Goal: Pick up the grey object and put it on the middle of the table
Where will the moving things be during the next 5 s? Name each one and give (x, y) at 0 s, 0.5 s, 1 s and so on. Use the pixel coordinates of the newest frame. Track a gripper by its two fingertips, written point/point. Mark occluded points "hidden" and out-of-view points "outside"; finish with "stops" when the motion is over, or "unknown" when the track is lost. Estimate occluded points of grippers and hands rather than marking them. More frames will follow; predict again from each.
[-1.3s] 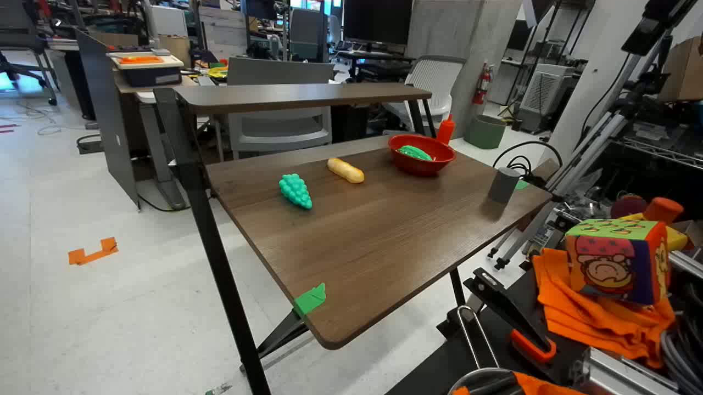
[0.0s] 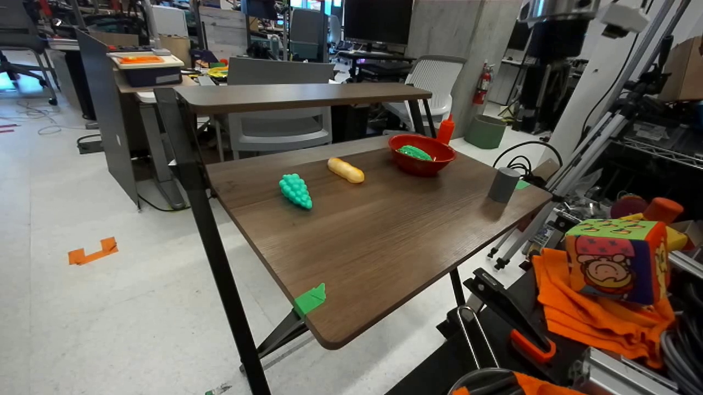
grey cylinder: (503, 185) (503, 185) (503, 185) (503, 185) (500, 183) (482, 173) (455, 189) (447, 206) (446, 210) (446, 213) (446, 216)
gripper: (543, 122)/(529, 130) (517, 153)/(501, 164) (516, 166)/(499, 178) (508, 176)/(495, 185) (502, 180)/(497, 185) (482, 170)/(479, 173) (452, 185)/(449, 189) (444, 201)/(441, 206) (443, 206)/(440, 211) (443, 193)/(432, 209) (439, 165)/(421, 181)

